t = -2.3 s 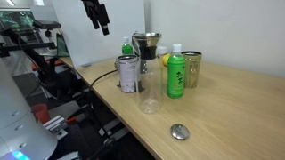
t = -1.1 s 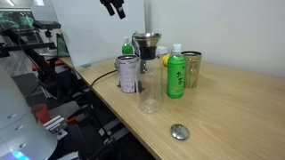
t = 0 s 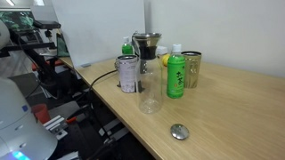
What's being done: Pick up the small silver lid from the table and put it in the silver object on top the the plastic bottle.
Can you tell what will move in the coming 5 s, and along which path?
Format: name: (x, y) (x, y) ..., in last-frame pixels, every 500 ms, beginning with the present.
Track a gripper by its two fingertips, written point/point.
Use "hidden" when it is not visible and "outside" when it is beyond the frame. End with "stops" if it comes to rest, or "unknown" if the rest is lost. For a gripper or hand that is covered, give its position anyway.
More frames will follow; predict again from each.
gripper: outside outside (160, 33)/(174, 26) (156, 55)/(181, 44) (155, 56)/(182, 44) (163, 78)/(200, 66) (183, 91)/(227, 86) (179, 95)/(222, 92) (180, 112)/(221, 116) (179, 117)/(217, 126) (174, 114)/(207, 124)

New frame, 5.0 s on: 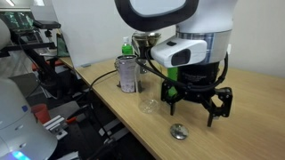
small silver lid: (179, 132) (179, 132) (179, 132) (179, 132) (179, 132) (187, 132) (198, 126) (227, 80) (231, 26) (215, 0) hidden
gripper: (174, 114)/(207, 124) (172, 118)/(202, 128) (175, 122)/(195, 129) (168, 121)/(195, 131) (173, 126)/(185, 130) (178, 128)/(180, 128) (198, 125)/(200, 125) (225, 75)/(227, 75) (231, 17)/(234, 16) outside outside

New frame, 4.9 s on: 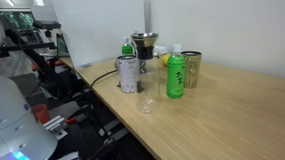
small silver lid: hidden (162, 0) hidden hidden hidden (135, 17) (146, 32) (145, 36) (145, 39) (146, 40) (147, 40)
gripper: outside outside outside outside outside (134, 12)/(135, 12) (144, 28)/(146, 27) (144, 35)/(145, 35) (143, 40)/(144, 40) (141, 41)/(150, 39) (141, 25)/(162, 20)

